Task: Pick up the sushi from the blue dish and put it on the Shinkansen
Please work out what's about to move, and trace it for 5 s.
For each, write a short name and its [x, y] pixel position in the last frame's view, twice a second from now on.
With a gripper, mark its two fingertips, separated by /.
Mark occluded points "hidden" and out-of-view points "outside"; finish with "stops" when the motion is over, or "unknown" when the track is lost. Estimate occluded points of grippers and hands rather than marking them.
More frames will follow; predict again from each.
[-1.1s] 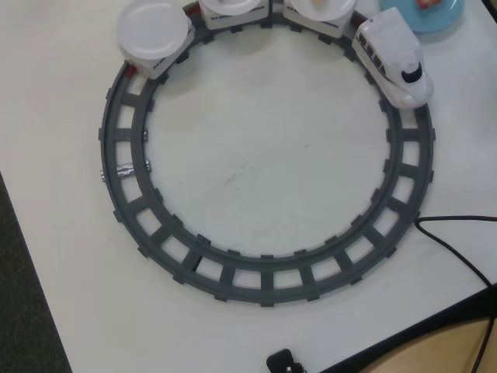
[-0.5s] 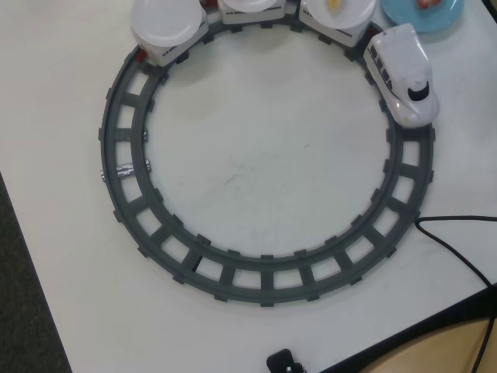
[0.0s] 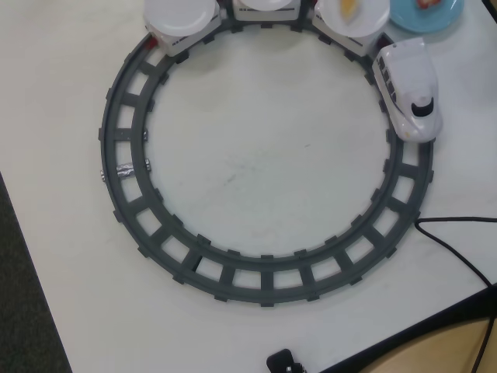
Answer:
white toy Shinkansen train with plates: [308, 41] [321, 48] [335, 54] [349, 61] [362, 69] [372, 78] [378, 86] [384, 97] [387, 107] [388, 118] [389, 129]
yellow sushi: [349, 3] [362, 10] [376, 16] [388, 24] [399, 37] [408, 50] [415, 63] [421, 77] [425, 93] [428, 109] [429, 126]
red tuna sushi: hidden hidden hidden hidden hidden hidden [346, 0] [365, 2] [379, 10] [392, 21] [403, 34]

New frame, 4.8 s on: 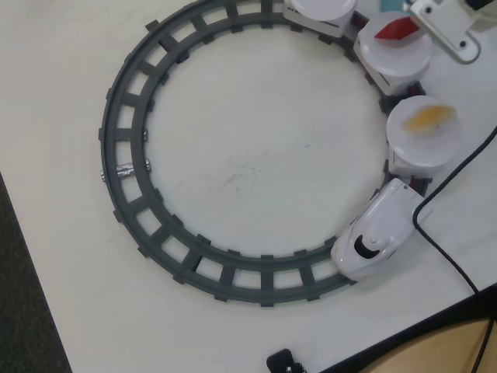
white toy Shinkansen train with plates: [389, 124] [390, 135] [388, 146] [385, 156] [383, 166] [378, 176] [373, 187] [367, 197] [359, 206] [351, 214] [342, 222]
yellow sushi: [429, 119] [429, 136] [425, 152] [420, 168] [416, 185] [408, 199] [399, 213] [389, 227] [374, 239] [359, 250] [343, 259]
red tuna sushi: [399, 28] [409, 42] [417, 58] [425, 74] [432, 89] [435, 106] [437, 122] [438, 140] [435, 157] [430, 173] [423, 190]
white robot gripper: [437, 11]/[452, 26] [429, 9]/[444, 24] [418, 9]/[433, 24] [406, 9]/[422, 23] [395, 9]/[411, 23] [394, 16]/[411, 29] [397, 25]/[414, 37] [407, 33]/[425, 45] [408, 58]/[428, 66] [407, 81]/[429, 87] [409, 95]/[434, 102]

